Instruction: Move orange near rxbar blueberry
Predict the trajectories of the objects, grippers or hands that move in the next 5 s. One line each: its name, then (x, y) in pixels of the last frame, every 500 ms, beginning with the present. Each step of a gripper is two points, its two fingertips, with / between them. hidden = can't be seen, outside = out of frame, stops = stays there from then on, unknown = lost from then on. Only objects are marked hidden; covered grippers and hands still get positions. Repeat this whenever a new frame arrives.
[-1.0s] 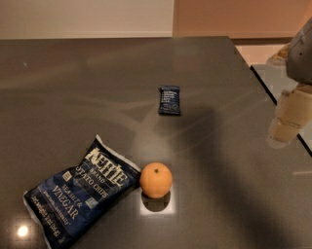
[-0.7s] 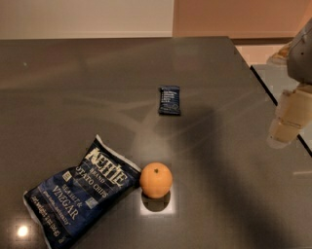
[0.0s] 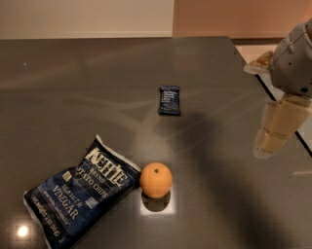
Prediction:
orange: (156, 180) (156, 180) (156, 180) (156, 180) (156, 180) (156, 180) (161, 172) (171, 155) (184, 131) (186, 119) (185, 111)
robot gripper: (245, 70)/(260, 156) (206, 89)/(224, 175) (179, 110)/(198, 195) (160, 127)/(180, 211) (151, 136)/(171, 223) (147, 155)/(158, 209) (151, 156)/(158, 191) (162, 140)/(167, 173) (175, 118)/(180, 148) (178, 107)/(182, 133) (178, 100)/(181, 124)

